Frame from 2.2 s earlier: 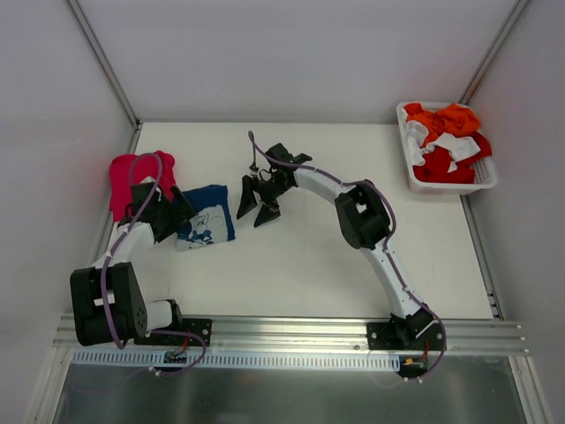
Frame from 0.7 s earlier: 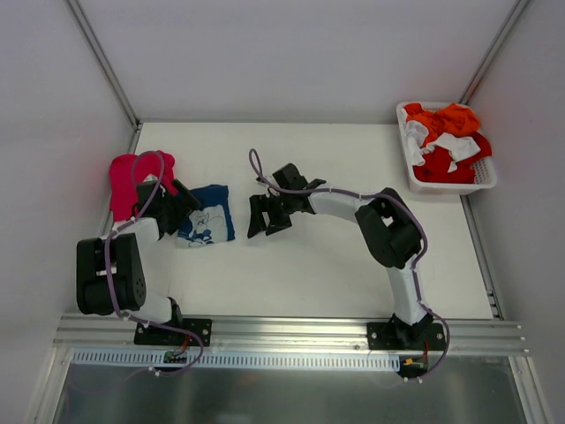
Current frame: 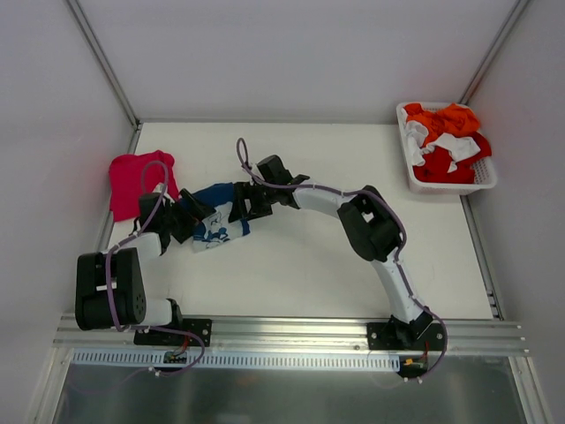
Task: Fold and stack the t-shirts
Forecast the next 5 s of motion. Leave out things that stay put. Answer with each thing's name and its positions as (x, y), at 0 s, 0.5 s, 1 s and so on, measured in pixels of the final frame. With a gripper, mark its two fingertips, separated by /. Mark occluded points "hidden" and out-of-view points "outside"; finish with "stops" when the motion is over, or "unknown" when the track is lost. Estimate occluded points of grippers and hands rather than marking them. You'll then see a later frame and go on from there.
blue printed t-shirt: (215, 216) (215, 216) (212, 218) (209, 221) (195, 208) (187, 202) (185, 198) (180, 175) (178, 171) (182, 211) (184, 228)
robot's left gripper: (199, 227)/(215, 209) (197, 232)/(214, 214) (196, 233)/(208, 221) (200, 228)/(201, 227) (183, 212)/(185, 211) (176, 210)/(177, 209) (172, 201)/(174, 200) (167, 192)/(168, 191) (152, 143)/(154, 142) (159, 231)/(177, 216) (157, 216)/(183, 195)
robot's right gripper: (230, 221)/(246, 219) (218, 211)/(235, 208) (217, 223)/(226, 221) (220, 225)/(221, 224) (199, 207)/(199, 207) (191, 204)/(192, 204) (187, 198)/(188, 197) (186, 191)/(186, 191) (182, 149)/(183, 148) (195, 224)/(196, 224) (197, 253)/(210, 243)

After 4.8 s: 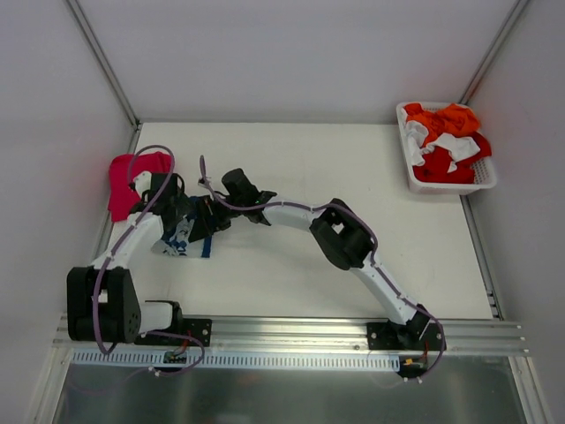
robot's left gripper: (160, 229)/(185, 209) (158, 214)/(184, 194) (182, 220)/(211, 210) (186, 221)/(216, 212) (186, 221)/(216, 211) (173, 215)/(204, 204) (163, 223)/(192, 211) (162, 215)/(191, 204) (165, 212)/(178, 207) (168, 213)/(169, 213) (154, 213)/(155, 212)
robot's right gripper: (190, 240)/(203, 234) (217, 239)/(236, 226) (262, 260)/(285, 241) (272, 257)/(295, 240) (277, 257)/(301, 240) (291, 259)/(316, 243) (328, 254)/(336, 250) (333, 259)/(340, 257) (332, 261)/(339, 258) stops

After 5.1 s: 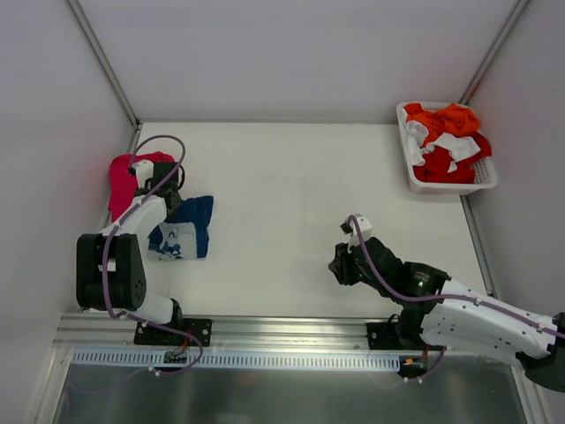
robot's left gripper: (151, 213)/(152, 213) (143, 224)/(170, 210) (158, 217)/(189, 202) (154, 238)/(183, 222) (149, 238)/(175, 219) (139, 240)/(161, 218) (149, 233)/(169, 213) (152, 224)/(172, 206) (158, 221)/(177, 204) stops
robot's right gripper: (330, 265)/(336, 262) (311, 270)/(336, 259) (268, 259)/(292, 243) (210, 247)/(231, 235) (195, 238)/(215, 229) (194, 239)/(213, 231) (190, 239)/(210, 232) (188, 244)/(208, 237) stops

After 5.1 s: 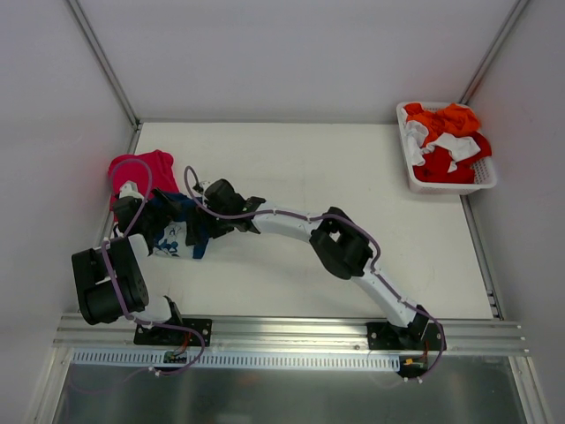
blue printed t-shirt: (178, 226) (178, 225) (178, 223) (177, 220) (174, 217) (173, 214) (169, 217) (165, 230) (157, 239) stops
robot's left gripper: (161, 219)/(181, 203) (165, 216)/(178, 206) (167, 213)/(174, 208) (170, 211)/(171, 210) (165, 206)/(166, 205) (158, 205)/(159, 204) (148, 206)/(149, 205) (139, 224)/(140, 223) (118, 248)/(136, 220) (152, 212)/(178, 193) (160, 224)/(184, 208)
robot's right gripper: (188, 244)/(210, 235) (181, 241)/(203, 233) (187, 238)/(202, 233) (198, 235)/(199, 235) (194, 226)/(194, 226) (191, 221)/(191, 221) (183, 219)/(184, 219) (182, 234)/(183, 234) (174, 245)/(188, 241) (233, 232)/(257, 218) (272, 260)/(299, 244)

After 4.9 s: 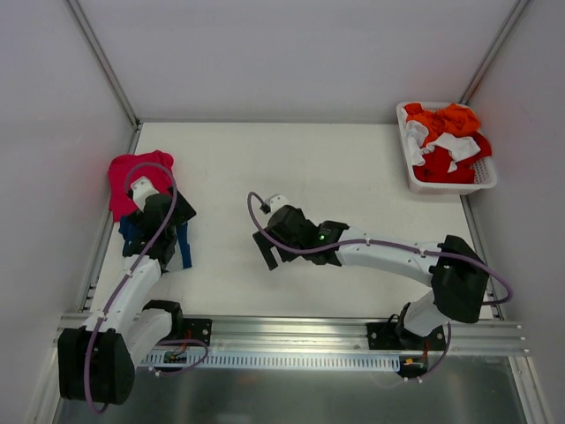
blue printed t-shirt: (156, 239) (156, 239) (156, 239) (154, 244) (154, 245) (154, 245) (154, 245) (150, 250) (148, 256) stops
robot's left gripper: (157, 221)/(184, 204) (165, 222)/(166, 221) (164, 235)/(165, 234) (160, 245)/(161, 244) (153, 254)/(155, 252) (154, 250)/(155, 249) (160, 255)/(160, 254) (151, 261)/(153, 258) (142, 264)/(143, 263) (146, 252)/(153, 243) (143, 252)/(165, 226)
robot's right gripper: (267, 256)/(293, 240) (319, 241)/(324, 239) (332, 245)/(336, 244) (339, 242)/(343, 241) (339, 243)/(343, 242) (343, 244)/(347, 243) (341, 246)/(344, 245) (339, 247)/(342, 246) (341, 247)/(345, 246) (315, 254)/(319, 252) (298, 258)/(325, 247)

